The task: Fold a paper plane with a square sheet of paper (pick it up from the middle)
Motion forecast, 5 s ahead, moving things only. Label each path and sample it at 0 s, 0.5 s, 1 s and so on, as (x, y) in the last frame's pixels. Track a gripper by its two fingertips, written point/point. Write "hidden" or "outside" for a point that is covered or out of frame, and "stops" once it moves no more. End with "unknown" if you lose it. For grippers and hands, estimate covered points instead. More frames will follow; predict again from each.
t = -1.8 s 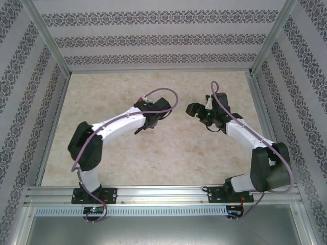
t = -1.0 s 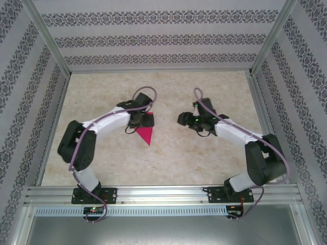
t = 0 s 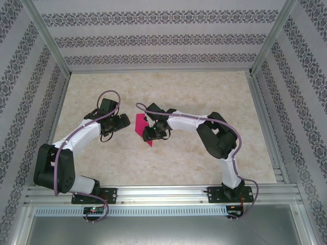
pink folded paper: (144, 128) (151, 126) (152, 126) stops
robot's left gripper: (111, 130)/(126, 123) (117, 130)/(130, 123) (130, 134)/(140, 126) (139, 135)/(148, 127) (145, 134)/(152, 128) (150, 129)/(153, 126) (150, 129)/(154, 126) (151, 129)/(152, 128) stops
robot's right gripper: (146, 140)/(151, 139) (159, 129)/(165, 128) (152, 129)/(157, 129) (156, 127)/(161, 128) (157, 126)/(161, 128) (157, 125)/(162, 127) (162, 115)/(170, 118) (156, 128)/(165, 123) (155, 137)/(161, 129) (153, 133)/(156, 127) (153, 131)/(155, 129)

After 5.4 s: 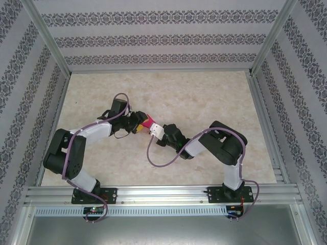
robot's left gripper: (143, 127)/(147, 120) (136, 125)/(143, 116) (140, 128)/(146, 121) (145, 129)/(149, 124) (147, 130)/(151, 127) (148, 131)/(151, 128) (148, 131)/(150, 130) (148, 131)/(150, 130) (149, 131)/(151, 129) (153, 128)/(156, 126) (156, 133)/(158, 132)
robot's right gripper: (154, 131)/(154, 131) (153, 131)/(153, 131) (153, 131)/(153, 131) (152, 134)/(152, 134) (152, 135)/(152, 135) (152, 134)/(152, 134) (151, 134)/(153, 134) (154, 134)/(156, 134) (157, 137)/(157, 137) (159, 137)/(160, 137) (160, 136)/(160, 136)

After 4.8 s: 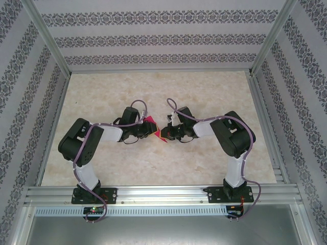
robot's left gripper: (156, 131)/(158, 130) (156, 132)/(158, 131) (156, 132)/(157, 132) (157, 131)/(159, 130) (159, 133)/(161, 133) (159, 133)/(160, 133) (159, 133)/(160, 133) (159, 133)/(160, 133) (159, 133)/(160, 133) (159, 132)/(160, 132) (155, 125)/(158, 125)
robot's right gripper: (160, 137)/(160, 137) (160, 136)/(160, 137) (162, 139)/(163, 139) (163, 139)/(163, 139) (163, 139)/(163, 139) (168, 138)/(169, 139) (160, 138)/(161, 138) (163, 140)/(163, 141) (163, 136)/(164, 136) (163, 139)/(164, 139) (163, 139)/(164, 139)

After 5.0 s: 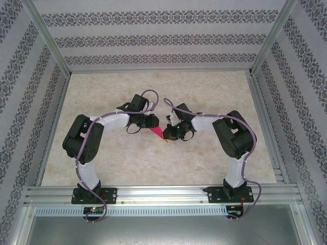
robot's left gripper: (155, 125)/(158, 125) (149, 125)/(152, 125) (148, 125)/(150, 125) (146, 123)/(149, 123) (135, 117)/(138, 116) (151, 117)/(153, 117) (162, 132)/(162, 132) (159, 130)/(160, 129) (149, 121)/(150, 121) (135, 114)/(136, 113) (131, 115)/(139, 111)
robot's right gripper: (163, 139)/(164, 139) (163, 139)/(164, 139) (163, 139)/(164, 139) (164, 139)/(164, 139) (164, 139)/(164, 139) (164, 139)/(164, 139) (164, 139)/(164, 139) (165, 140)/(165, 140) (165, 140)/(165, 140) (164, 139)/(165, 139) (168, 117)/(177, 119)

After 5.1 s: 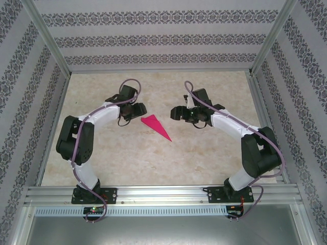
pink folded paper: (155, 126) (155, 126) (155, 126) (155, 126) (156, 126) (156, 126) (164, 125) (168, 126) (166, 130) stops
robot's left gripper: (134, 116)/(143, 112) (152, 122)/(164, 120) (148, 124)/(159, 124) (150, 124)/(161, 123) (149, 125)/(157, 125) (152, 125)/(153, 125) (161, 116)/(162, 116) (162, 127)/(163, 127) (159, 129)/(159, 129) stops
robot's right gripper: (171, 116)/(182, 118) (184, 118)/(196, 122) (185, 117)/(197, 121) (188, 118)/(200, 123) (188, 119)/(200, 123) (188, 120)/(200, 124) (189, 114)/(200, 119) (174, 125)/(180, 127) (166, 130)/(172, 131) (167, 133)/(175, 134) (165, 131)/(173, 132)

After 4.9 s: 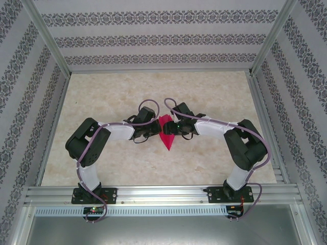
pink folded paper: (167, 130) (167, 130) (167, 130) (168, 130) (174, 129) (178, 128) (177, 123) (175, 116) (174, 111) (173, 107) (174, 106)
robot's left gripper: (159, 130)/(160, 129) (159, 130)/(160, 129) (161, 129)/(161, 129) (162, 127)/(162, 127) (145, 121)/(155, 116) (133, 126)/(149, 120) (132, 127)/(148, 121) (124, 128)/(140, 121) (123, 127)/(140, 121) (122, 128)/(139, 122) (112, 115)/(130, 109)
robot's right gripper: (165, 131)/(174, 131) (164, 134)/(172, 135) (163, 136)/(170, 137) (167, 137)/(169, 138) (176, 135)/(176, 135) (180, 134)/(182, 134) (180, 134)/(181, 134) (176, 113)/(176, 113) (175, 111)/(176, 111) (174, 112)/(177, 112) (177, 88)/(193, 90)

